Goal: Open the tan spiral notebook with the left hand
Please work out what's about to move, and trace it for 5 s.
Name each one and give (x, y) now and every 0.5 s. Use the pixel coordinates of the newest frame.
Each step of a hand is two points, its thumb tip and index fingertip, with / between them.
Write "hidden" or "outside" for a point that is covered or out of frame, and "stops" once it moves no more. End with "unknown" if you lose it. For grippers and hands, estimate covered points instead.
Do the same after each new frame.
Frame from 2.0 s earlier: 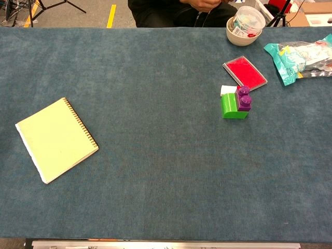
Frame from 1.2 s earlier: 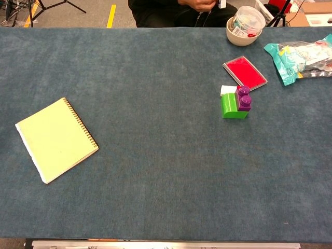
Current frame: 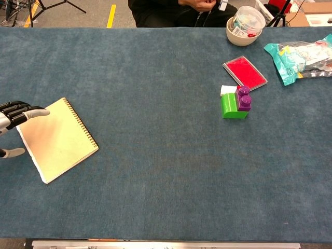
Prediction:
tan spiral notebook: (57, 140) (57, 140) (59, 139) (73, 132) (87, 121) (99, 116) (100, 117) (95, 122) (66, 129) (68, 130) (83, 137)
blue and white twist puzzle: (223, 3) (222, 3) (228, 1) (231, 3) (216, 1) (217, 0) (222, 1) hidden hidden hidden hidden
five-fingered robot hand: (24, 150)/(50, 113) (26, 153)/(50, 114) (33, 152)/(56, 115) (49, 146)/(66, 106) (67, 128)/(78, 91) (83, 116)/(90, 98) (84, 114)/(88, 110) (74, 116)/(77, 114) (38, 120)/(42, 120) (51, 116)/(54, 118) (93, 130)/(98, 134)
human hand on the left: (213, 0)/(216, 2) (213, 0)/(216, 1) (212, 0)/(215, 2) (216, 0)/(219, 2) (213, 0)/(216, 3) (215, 1)/(219, 4) (215, 2)/(219, 6) outside (218, 0)/(217, 3) (217, 0)/(215, 3) (222, 1)/(223, 4)
human hand on the right: outside outside (221, 1)/(223, 3) (221, 2)/(224, 6) (220, 1)/(222, 5) (219, 1)/(222, 3) outside outside outside outside (228, 13)/(233, 16)

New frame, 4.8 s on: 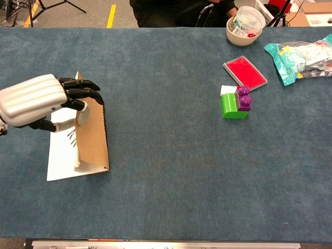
tan spiral notebook: (79, 133) (89, 142) (91, 139) (96, 138) (105, 140) (110, 144) (100, 148) (92, 150) stops
five-fingered robot hand: (76, 121)/(80, 125) (113, 140)/(118, 145) (119, 134)/(145, 128) (131, 133)/(167, 118) (143, 133)/(181, 117) (156, 141)/(195, 123) (158, 147)/(192, 129) (151, 144)/(182, 120) (138, 125)/(162, 94) (111, 105)/(127, 68) (24, 104)/(30, 58)
human hand on the left: (220, 0)/(218, 2) (225, 2)/(229, 7) (222, 3)/(227, 10) (220, 4)/(226, 12) (219, 5)/(226, 12) (219, 5)/(226, 12) (219, 5)/(226, 12) (219, 5)/(226, 12) (220, 3)/(225, 10) (223, 2)/(226, 8) (224, 1)/(226, 6)
human hand on the right: (228, 13)/(233, 16) outside (232, 1)/(234, 8) (233, 1)/(234, 8) (233, 1)/(234, 9) (233, 1)/(234, 9) (233, 1)/(234, 9) (233, 1)/(234, 9) (235, 2)/(232, 10) (236, 2)/(230, 10) outside

